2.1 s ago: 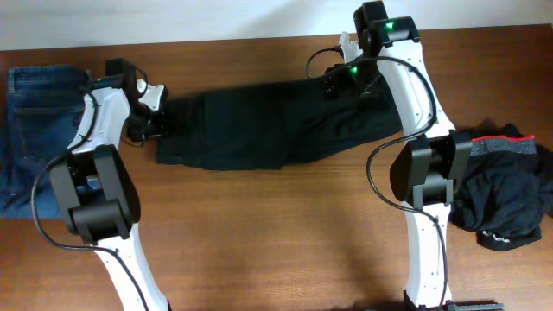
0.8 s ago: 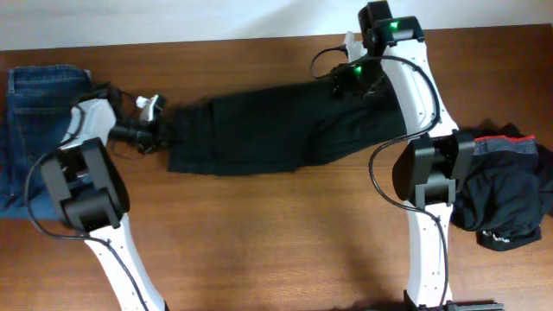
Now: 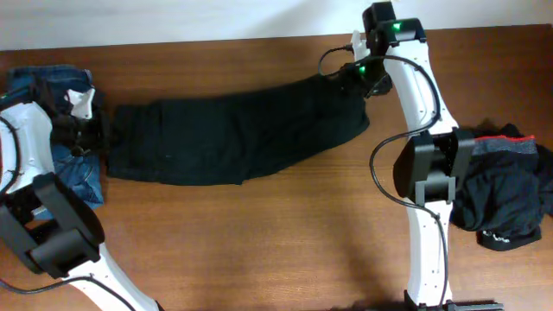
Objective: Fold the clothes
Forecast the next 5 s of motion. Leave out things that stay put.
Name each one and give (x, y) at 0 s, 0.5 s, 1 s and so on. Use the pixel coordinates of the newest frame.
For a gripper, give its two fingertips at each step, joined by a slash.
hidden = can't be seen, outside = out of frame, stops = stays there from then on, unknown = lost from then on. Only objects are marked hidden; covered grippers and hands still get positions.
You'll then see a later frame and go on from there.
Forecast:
black trousers: (238, 135) (245, 127) (253, 119) (270, 114) (286, 112) (288, 112) (291, 112) (293, 112) stops
robot's left gripper: (126, 141)/(129, 140) (125, 135)/(128, 134) (139, 96)/(142, 95) (240, 69)/(243, 70) (296, 72)/(298, 74) (297, 72)/(299, 74) (297, 72)/(300, 74) (321, 74)/(324, 76) (333, 86)/(356, 102) (333, 72)/(365, 96) (260, 24)/(299, 32)
robot's right gripper: (341, 95)/(362, 94) (343, 98)/(343, 98) (343, 107)/(343, 107) (343, 107)/(343, 107) (342, 107)/(343, 107) (341, 100)/(354, 102) (372, 95)/(372, 95) (354, 111)/(354, 111) (345, 111)/(356, 114) (375, 70)/(405, 84) (361, 67)/(382, 74)

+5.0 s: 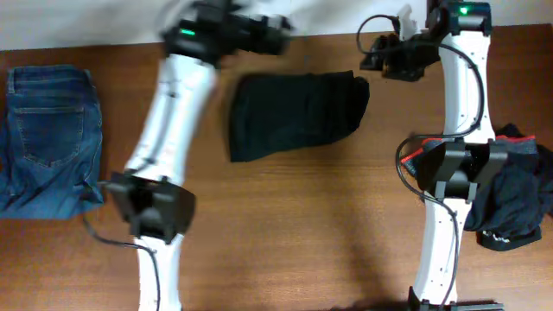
robot's left gripper: (260, 24)/(299, 32) (160, 45)/(194, 36) (164, 46)/(198, 41) (170, 49)/(205, 44) (180, 49)/(217, 47) (175, 49)/(212, 47) (177, 59)/(213, 56) (176, 59)/(213, 57) (177, 62)/(213, 60) (177, 62)/(213, 61) (202, 107)/(231, 103)
robot's right gripper: (361, 67)/(382, 74) (328, 77)/(343, 78) (347, 64)/(348, 64) (356, 82)/(356, 82) (357, 71)/(394, 75) (331, 79)/(365, 83) (328, 104)/(360, 108) (336, 80)/(371, 82) (328, 101)/(364, 100) (334, 97)/(371, 98) (340, 55)/(382, 56)

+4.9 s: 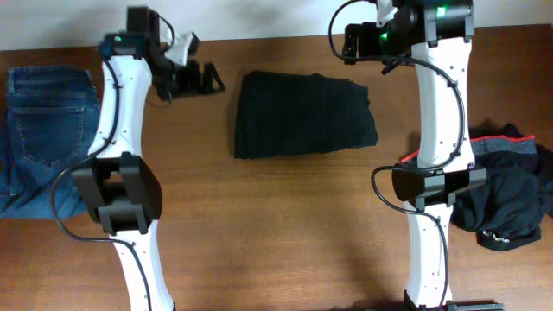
black trousers: (304, 115) (304, 115) (304, 115) (304, 113) (304, 109) (273, 103) (197, 92) (120, 82) (65, 95) (45, 122) (50, 141)
robot's left gripper: (192, 90)/(225, 86) (221, 120)/(244, 117) (228, 113)/(249, 109) (266, 115)/(288, 111) (290, 110)/(290, 110) (232, 93)/(232, 92) (152, 51)/(152, 50) (84, 68)/(85, 68) (0, 84)/(1, 83) outside (3, 180)/(18, 154)
robot's right gripper: (344, 54)/(387, 55) (336, 55)/(377, 57) (345, 40)/(389, 37) (353, 33)/(401, 28) (354, 33)/(401, 28) (354, 33)/(402, 28) (354, 33)/(402, 28) (354, 33)/(402, 28) (353, 34)/(400, 28) stops

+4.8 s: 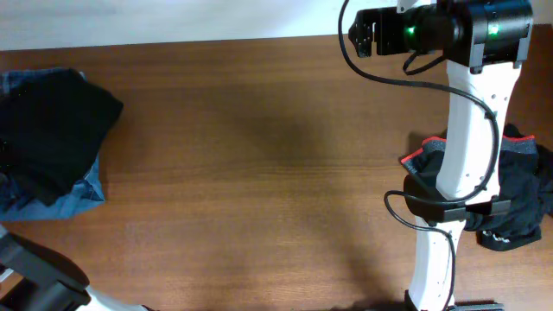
black trousers: (52, 136) (48, 149) (50, 148) (51, 147) (52, 147) (50, 144) (42, 138) (29, 143) (32, 145) stops
robot's left gripper: (17, 156)/(17, 155) outside/(9, 148) outside/(23, 94) (11, 71)/(67, 81) (32, 96)/(80, 109) (43, 116)/(54, 118) (25, 102)/(28, 102) outside outside/(15, 107) outside/(22, 78) (17, 98)/(35, 91)
robot's right gripper: (350, 34)/(397, 29) (348, 35)/(393, 30) (335, 38)/(379, 32) (334, 38)/(377, 33) (332, 39)/(375, 33) (331, 40)/(374, 34) (325, 42)/(368, 35) (320, 45)/(362, 38) stops

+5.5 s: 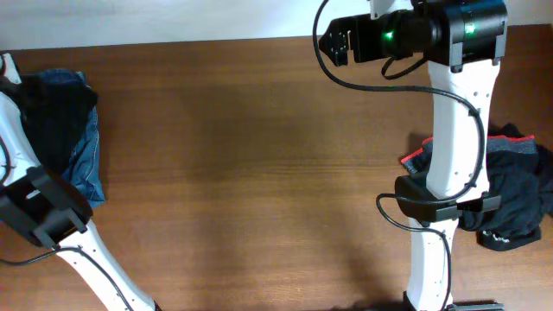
robot's left gripper: (20, 105)/(48, 94) (12, 116)/(47, 102) (25, 145)/(61, 127) (17, 133)/(55, 113) outside/(40, 71) (37, 70)/(92, 59) stops
robot's right gripper: (320, 45)/(362, 37) (320, 45)/(362, 37) (318, 47)/(359, 40) (317, 48)/(358, 41) (335, 43)/(381, 33) (390, 29)/(455, 15) (394, 29)/(460, 15) (414, 8)/outside (451, 91)/(531, 76) (392, 175)/(445, 162) (383, 188)/(430, 177)

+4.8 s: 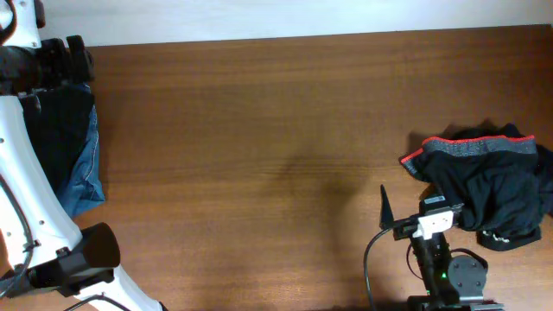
robot's left gripper: (37, 70)/(92, 59) (37, 70)/(92, 59) (37, 70)/(92, 59) (43, 47)/(98, 39) (105, 74)/(159, 80) (140, 166)/(188, 173) (145, 194)/(193, 198) (137, 200)/(186, 200) stops

